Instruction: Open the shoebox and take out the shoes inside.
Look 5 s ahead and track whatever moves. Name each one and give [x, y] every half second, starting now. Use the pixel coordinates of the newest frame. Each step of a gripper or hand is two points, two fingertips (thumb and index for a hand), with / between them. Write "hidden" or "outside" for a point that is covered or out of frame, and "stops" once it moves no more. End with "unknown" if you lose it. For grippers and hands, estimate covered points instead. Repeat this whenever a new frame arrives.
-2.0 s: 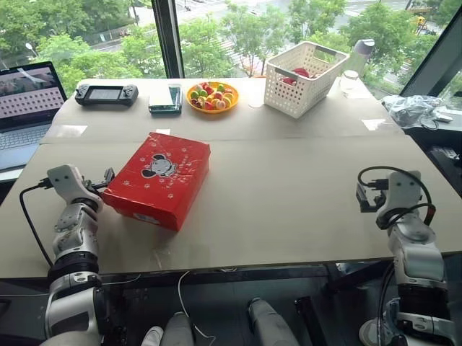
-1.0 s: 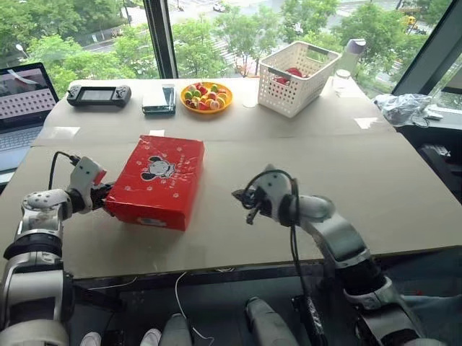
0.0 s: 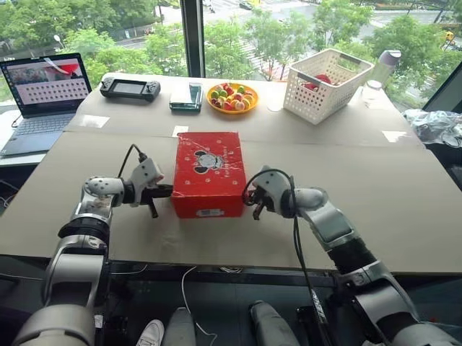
red shoebox: [209, 175] [210, 174] [203, 174] [196, 169] [189, 163] [165, 176] [162, 177] [163, 176] [164, 176] [168, 175] [176, 176]
white sneaker: hidden hidden hidden hidden [206, 171] [206, 171] [204, 171] [204, 171] [205, 171] [208, 170] [218, 172]
white sneaker: hidden hidden hidden hidden [178, 173] [178, 173] [175, 173] [176, 173] [177, 173] [180, 172] [189, 173]
left gripper: [175, 188]/[175, 191] [169, 191]/[169, 193] [134, 201]/[134, 203] [137, 203]/[137, 205] [140, 208]/[140, 210] [134, 229]/[134, 231] [98, 154]/[98, 156] [124, 172]/[124, 174] [128, 170]/[128, 172] [134, 169]/[134, 172] [137, 168]/[137, 170]
right gripper: [243, 198]/[244, 195] [251, 199]/[252, 197] [240, 196]/[240, 193] [211, 162]/[211, 159] [179, 127]/[179, 123] [169, 84]/[170, 81] [197, 142]/[198, 140] [188, 156]/[191, 149] [186, 168]/[193, 150] [189, 173]/[196, 153] [202, 174]/[207, 158]
human hand on the right: outside outside outside outside outside outside outside outside [449, 221]/[445, 211] [447, 226]/[442, 217] [444, 231]/[436, 229]

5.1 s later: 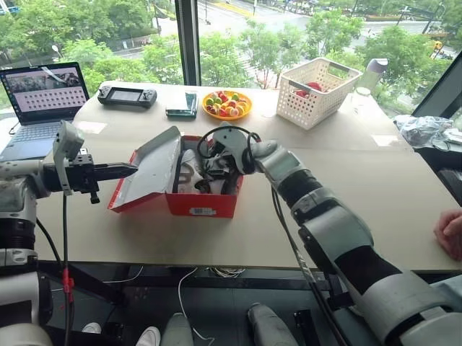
red shoebox: [178, 177] [188, 173] [184, 169] [160, 181] [158, 178] [165, 177] [168, 176] [162, 177] [162, 176] [167, 175] [166, 174]
white sneaker: [220, 173] [231, 173] [228, 169] [205, 165] [199, 153] [257, 135] [344, 140] [346, 164] [352, 164] [358, 166] [356, 167]
white sneaker: [191, 174] [204, 169] [203, 165] [175, 177] [173, 175] [181, 176] [183, 175] [177, 175] [177, 175] [182, 173] [183, 173]
left gripper: [138, 167]/[138, 170] [139, 167]/[139, 169] [139, 167]/[139, 170] [141, 167]/[141, 170] [141, 167]/[141, 170] [142, 165]/[142, 167] [141, 163]/[141, 166] [142, 162]/[142, 164] [144, 163]/[144, 165] [148, 165]/[148, 167] [147, 169]/[147, 171]
right gripper: [205, 174]/[209, 159] [219, 177]/[220, 170] [220, 170]/[221, 164] [201, 158]/[203, 153] [197, 147]/[199, 142] [259, 135]/[262, 130] [351, 142]/[355, 135] [327, 129]/[341, 123] [264, 100]/[290, 88] [194, 166]/[212, 136] [177, 181]/[191, 156]
human hand on the right: [444, 232]/[435, 231] outside outside outside outside outside outside outside [458, 191]/[453, 182] outside outside

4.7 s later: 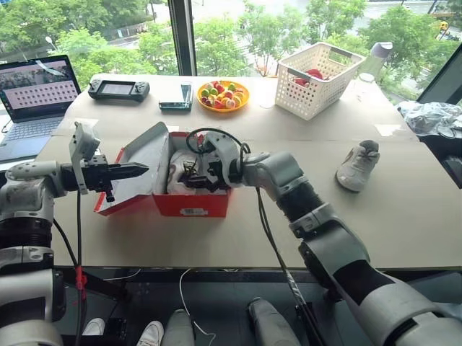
red shoebox: [167, 174] [166, 174] [165, 174] [175, 168] [184, 161] [182, 160] [177, 161] [172, 161] [171, 161] [186, 159] [189, 161]
white sneaker: [357, 167] [356, 167] [356, 167] [362, 169] [368, 171] [366, 170] [360, 166] [354, 163] [352, 162] [367, 170] [369, 174]
white sneaker: [183, 173] [183, 173] [186, 173] [234, 104] [283, 34] [343, 63] [367, 114] [391, 166] [394, 177] [411, 185] [409, 190]
left gripper: [149, 167]/[149, 169] [147, 169]/[147, 172] [147, 169]/[147, 172] [148, 167]/[148, 169] [149, 165]/[149, 167] [152, 165]/[152, 168] [156, 167]/[156, 169] [160, 168]/[160, 171] [160, 169]/[160, 171] [82, 153]/[85, 155] [93, 188]/[96, 190]
right gripper: [178, 180]/[193, 153] [177, 182]/[189, 159] [188, 178]/[190, 171] [240, 116]/[244, 106] [293, 54]/[298, 40] [353, 75]/[358, 63] [371, 119]/[375, 110] [388, 163]/[392, 157] [403, 147]/[414, 132] [318, 154]/[321, 152] [311, 183]/[314, 181]

